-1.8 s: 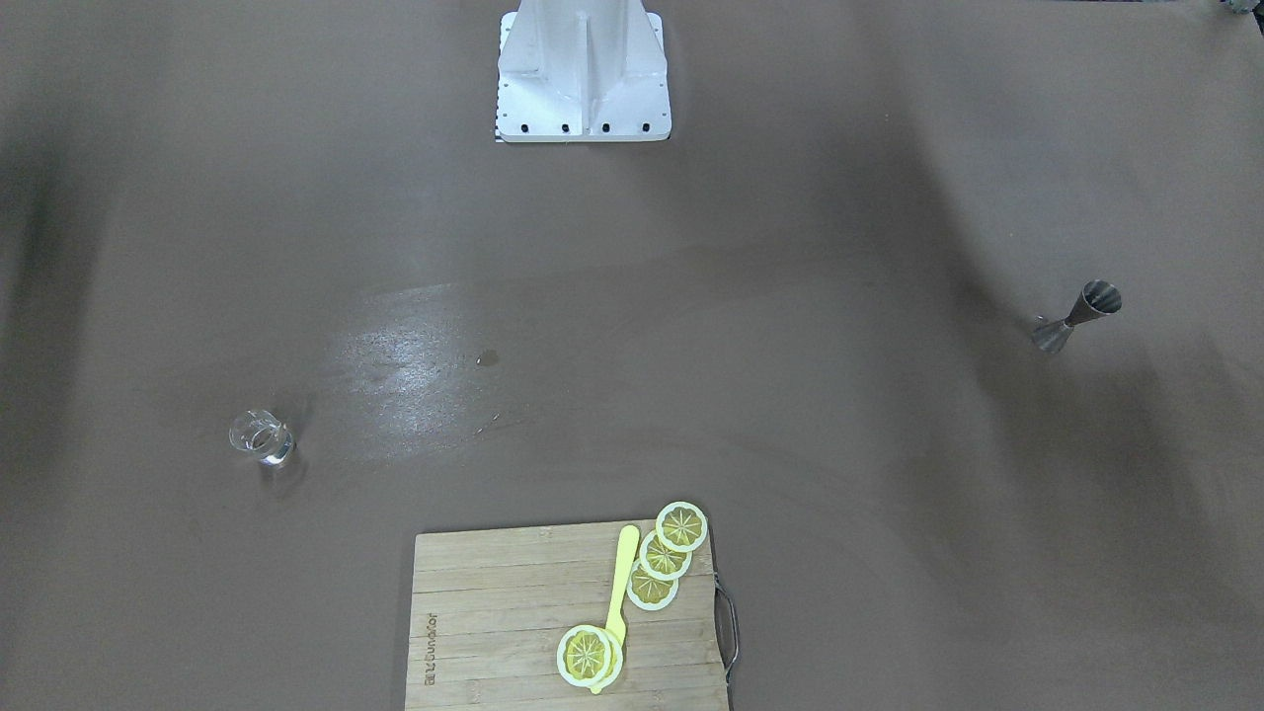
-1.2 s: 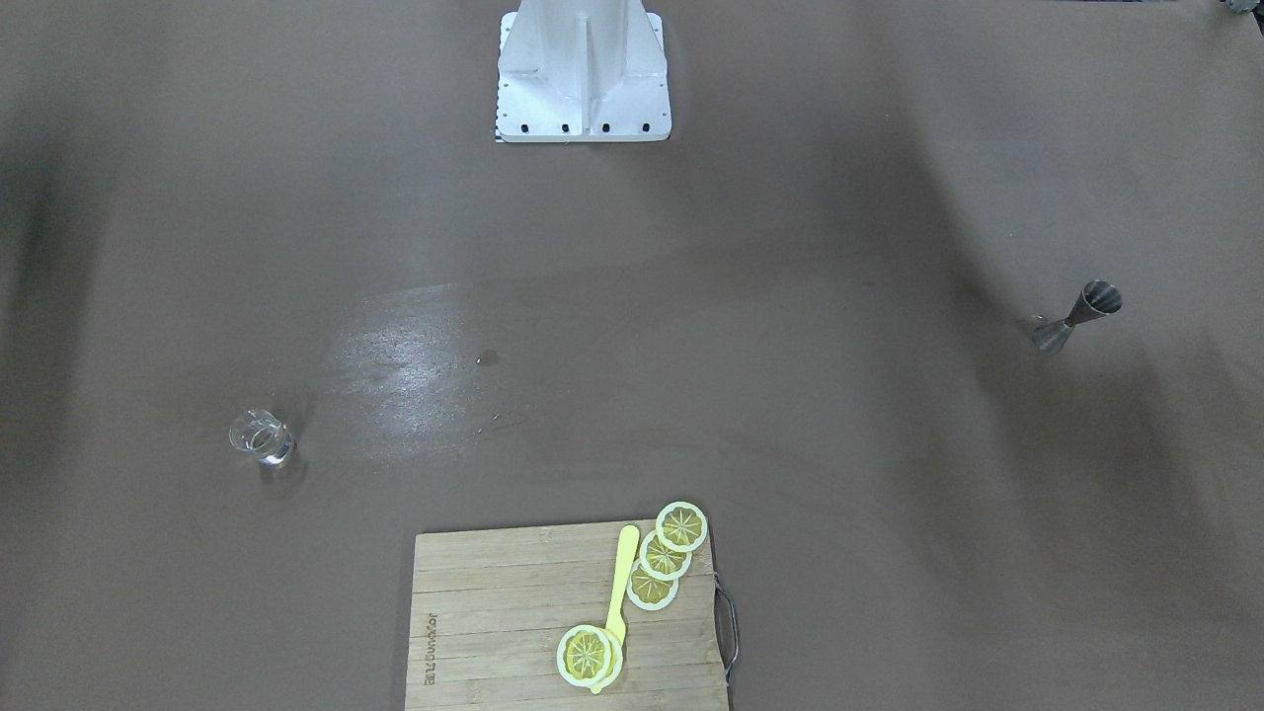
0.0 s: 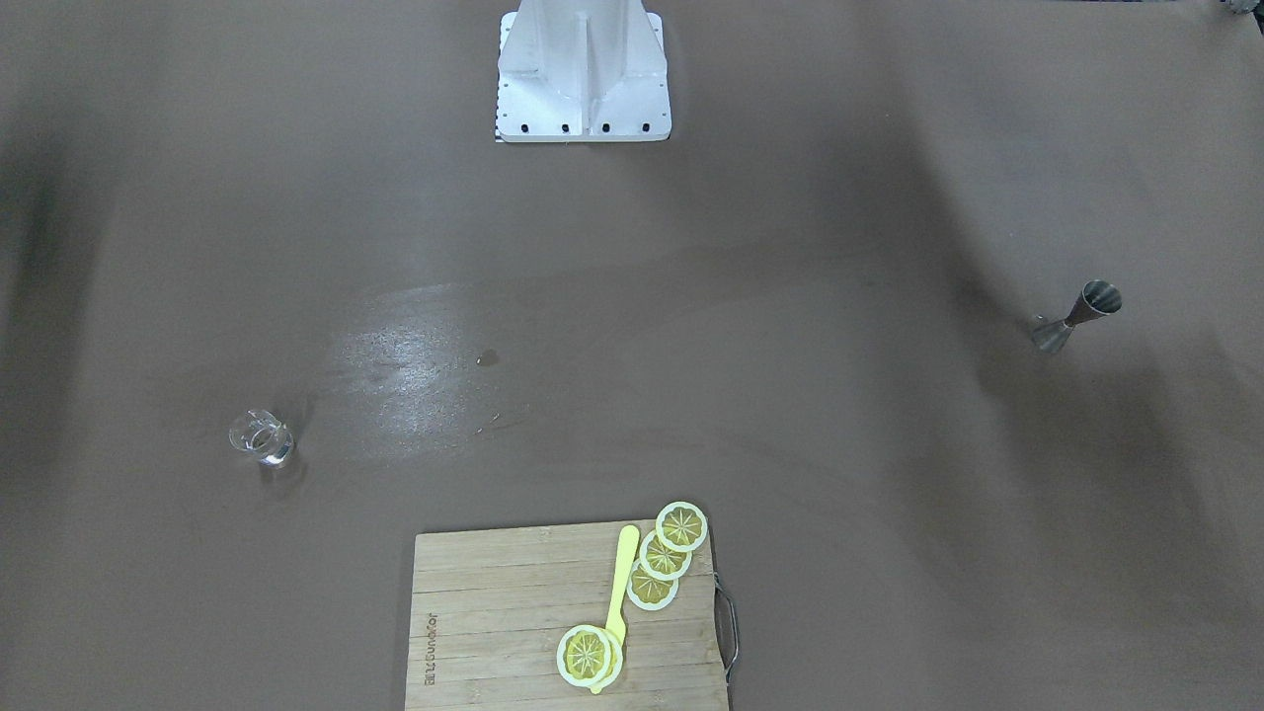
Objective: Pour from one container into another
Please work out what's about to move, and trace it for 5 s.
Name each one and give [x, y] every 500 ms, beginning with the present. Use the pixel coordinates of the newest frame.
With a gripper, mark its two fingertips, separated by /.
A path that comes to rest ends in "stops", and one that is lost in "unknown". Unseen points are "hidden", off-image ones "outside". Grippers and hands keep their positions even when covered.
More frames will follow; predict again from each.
robot's right gripper: outside outside outside outside outside outside outside outside outside outside [21, 359]/outside

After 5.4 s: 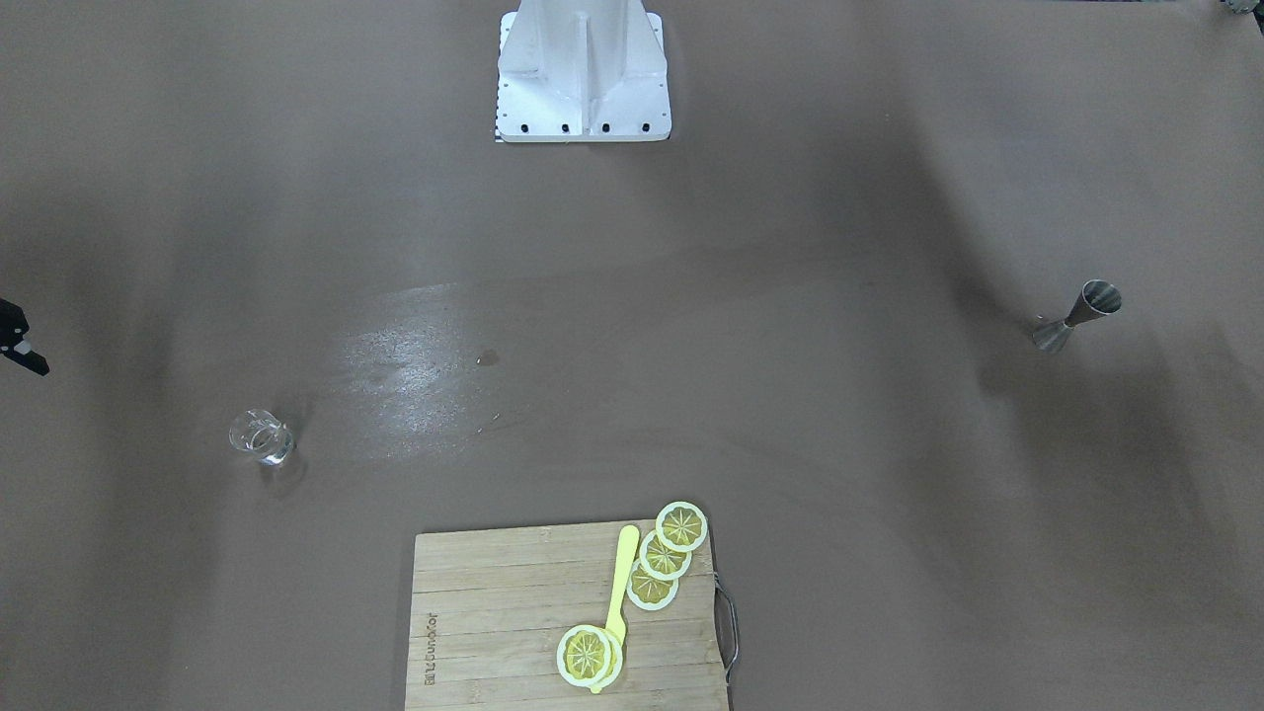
robot's left gripper: outside outside outside outside outside outside outside outside/[1259, 275] outside outside/[1197, 230] [1260, 217]/[1190, 209]
robot's right gripper: [45, 371]/outside [42, 381]/outside [93, 383]/[27, 452] [164, 373]/[113, 442] [178, 373]/[131, 443] [190, 371]/[151, 442] [215, 373]/[187, 441] [222, 400]/[196, 469] [239, 405]/[215, 474] [254, 401]/[234, 471] [266, 406]/[246, 475]

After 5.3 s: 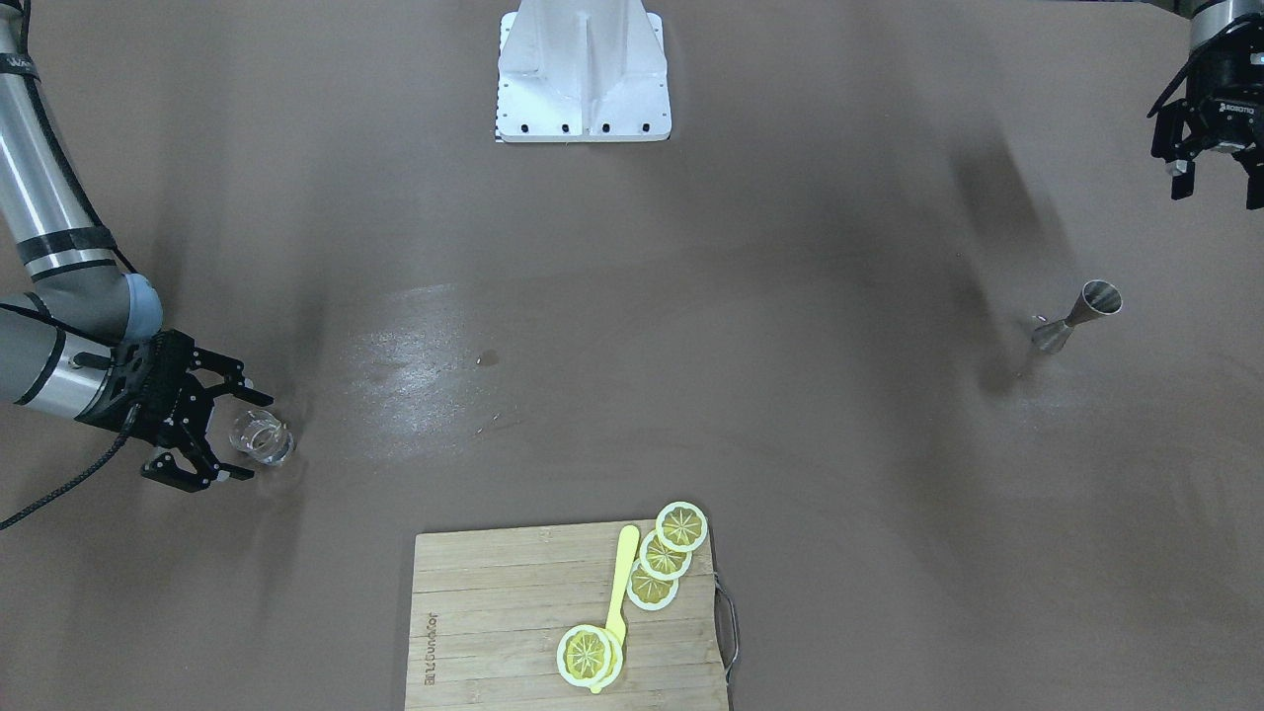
small clear glass cup: [263, 436] [263, 436] [263, 436] [263, 436] [263, 435] [263, 435] [248, 440] [229, 448] [210, 455] [190, 456] [170, 457]
robot's left gripper: [1256, 209]/[1186, 200] [1254, 213]/[1184, 212] [1220, 222]/[1155, 223] [1211, 228]/[1151, 229] [1184, 232]/[1127, 231] [1127, 236]/[1070, 232] [1117, 237]/[1058, 234] [1112, 238]/[1050, 237] [1110, 243]/[1049, 246] [1109, 250]/[1050, 253] [1096, 252]/[1039, 255]
robot's right gripper: [271, 407]/[253, 475] [280, 409]/[264, 472] [286, 409]/[273, 466] [285, 407]/[272, 461] [280, 407]/[267, 462] [280, 409]/[267, 462] [279, 419]/[269, 458] [258, 432]/[247, 469] [228, 448]/[214, 486] [207, 457]/[191, 496] [180, 460]/[160, 502]

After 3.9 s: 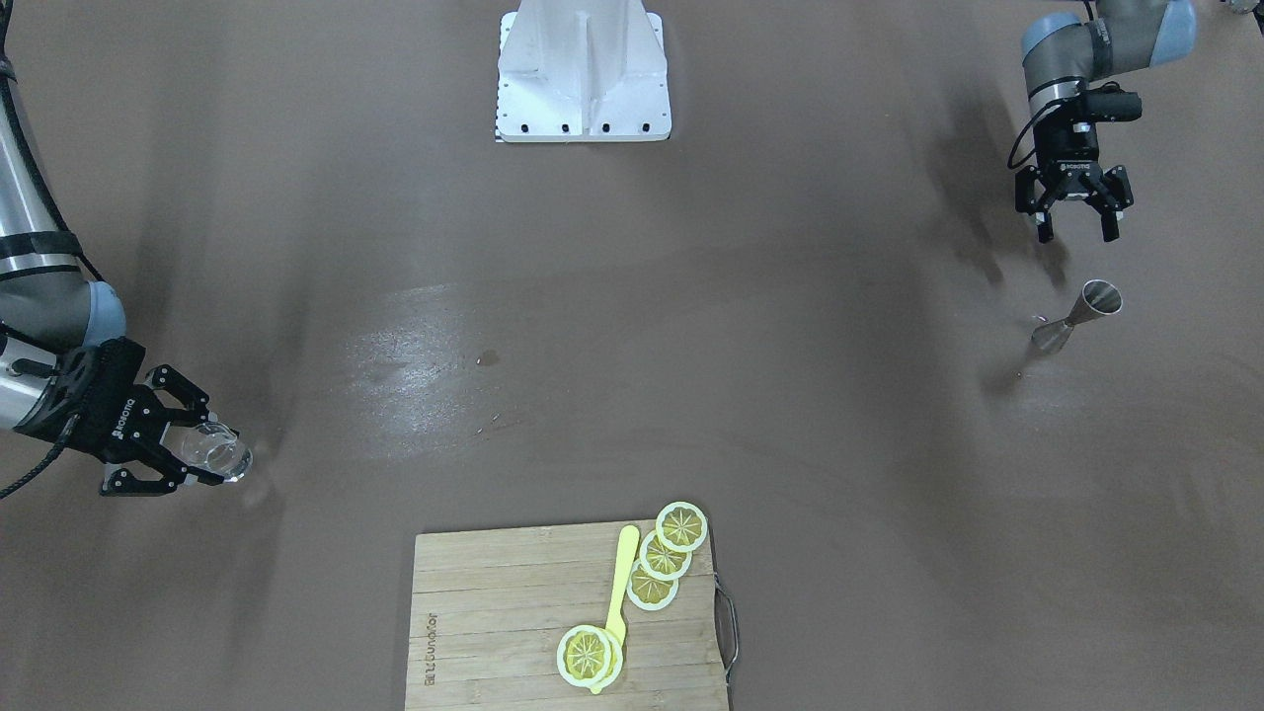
small clear glass cup: [215, 454] [195, 456] [175, 457] [155, 458] [165, 409] [177, 359] [190, 326] [205, 314] [215, 307] stops
robot's left gripper: [1109, 242]/[1048, 243] [1113, 249]/[1053, 253] [1097, 251]/[1041, 254] [1093, 256]/[1035, 262] [1101, 274]/[1043, 287] [1116, 290]/[1063, 308] [1102, 297]/[1051, 317] [1106, 303]/[1058, 324] [1098, 311]/[1058, 329] [1096, 315]/[1061, 331] [1098, 321]/[1068, 336]
robot's right gripper: [236, 442]/[223, 481] [215, 455]/[200, 494] [182, 461]/[163, 502] [183, 448]/[160, 493] [207, 405]/[189, 449] [210, 342]/[194, 384] [218, 317]/[200, 359] [237, 305]/[218, 348] [245, 300]/[226, 342] stops

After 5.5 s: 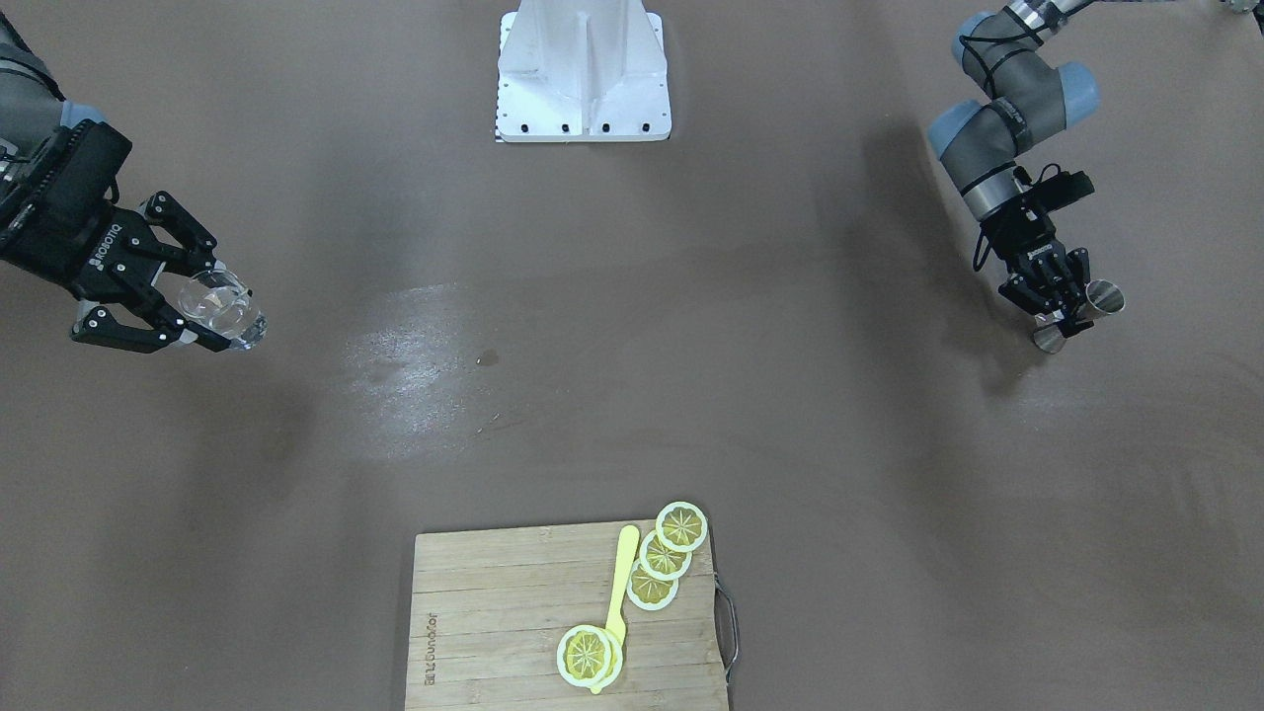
small clear glass cup: [219, 310] [226, 305] [233, 301] [267, 273] [326, 223] [352, 206] [354, 213] [355, 220] [368, 234] [392, 254] [415, 286]
steel double-cone jigger: [1078, 316] [1008, 320] [939, 324] [857, 330] [764, 338] [703, 342] [664, 344] [626, 345] [593, 347] [564, 350] [553, 354]
robot's left gripper: [1086, 330]/[1074, 337] [1062, 330]/[1051, 335] [962, 342]/[948, 346] [848, 351]/[832, 352] [766, 359]/[748, 359] [719, 380]/[700, 380] [672, 389]/[654, 387] [633, 378]/[614, 376] [583, 373]/[565, 369] [566, 378]/[549, 374] [563, 382]/[546, 378]
robot's right gripper: [250, 304]/[231, 346] [248, 307]/[229, 349] [256, 302]/[237, 346] [281, 267]/[262, 311] [352, 221]/[335, 262] [382, 199]/[366, 240] [373, 211]/[357, 251] [371, 217]/[354, 258] [394, 223]/[377, 265] [412, 244]/[395, 286] [424, 282]/[408, 324]

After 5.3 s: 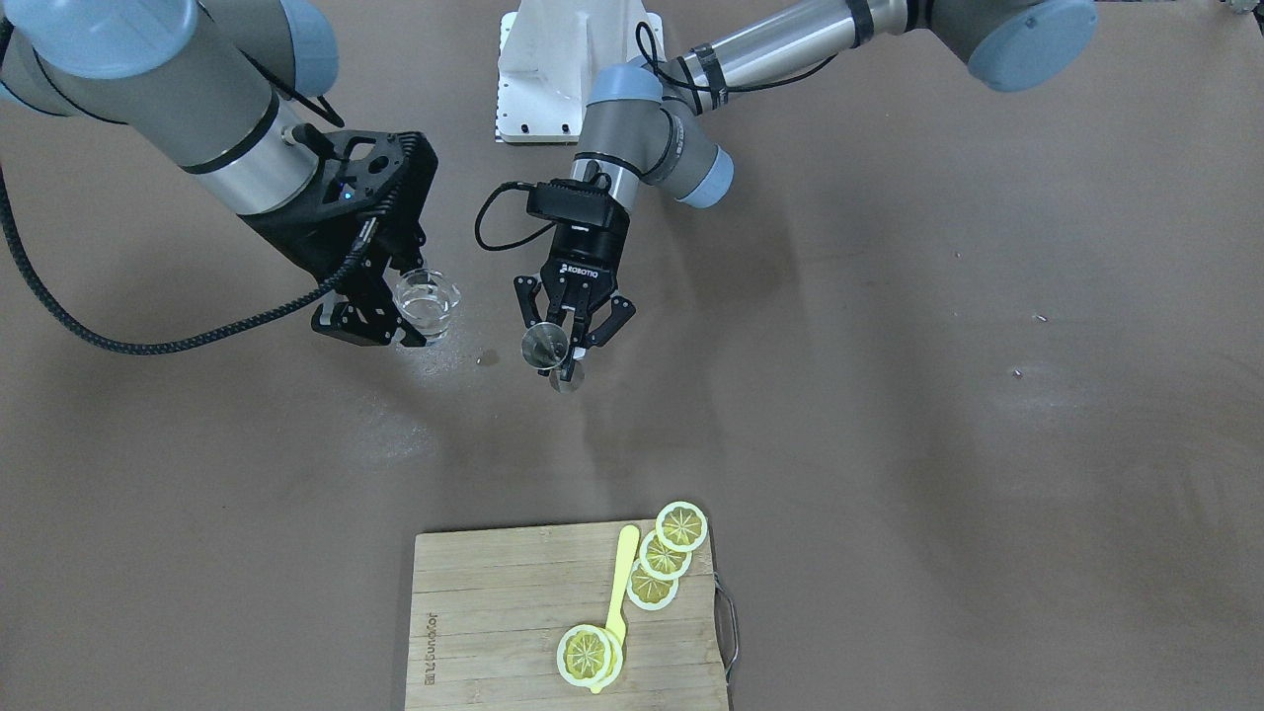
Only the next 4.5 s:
small clear glass cup: [427, 306] [443, 323] [455, 333] [457, 330] [464, 334] [480, 349] [489, 356] [491, 354] stops
robot's right gripper: [436, 301]/[421, 344] [454, 329]/[443, 372] [455, 324]/[445, 367] [463, 322]/[456, 365] [450, 320]/[447, 363] [468, 338]/[466, 382] [481, 351]/[481, 396] [483, 339]/[484, 384] stops

